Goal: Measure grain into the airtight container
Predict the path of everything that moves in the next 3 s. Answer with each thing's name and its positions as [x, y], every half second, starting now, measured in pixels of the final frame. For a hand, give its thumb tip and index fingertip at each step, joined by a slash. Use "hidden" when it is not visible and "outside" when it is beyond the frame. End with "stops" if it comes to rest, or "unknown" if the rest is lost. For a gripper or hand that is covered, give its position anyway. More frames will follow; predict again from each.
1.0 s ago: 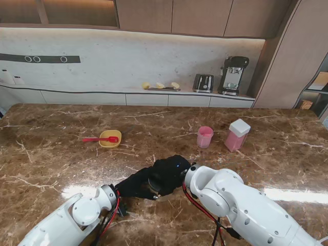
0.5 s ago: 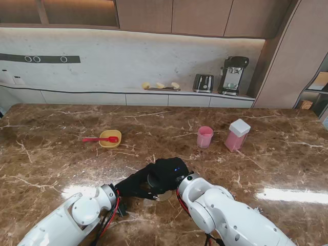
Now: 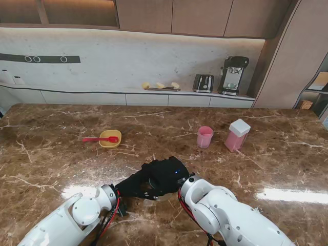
left hand: [156, 198]/[161, 173] [156, 199]/[160, 173] [147, 195]/[152, 168] [142, 184]/[147, 158] [139, 174]/[143, 149] [142, 175]/[146, 150] [144, 173]/[147, 148]
right hand: [146, 194]/[142, 169] [152, 176]/[145, 157] [160, 174]/[161, 146] [171, 170]/[171, 145] [179, 166]/[179, 143] stops

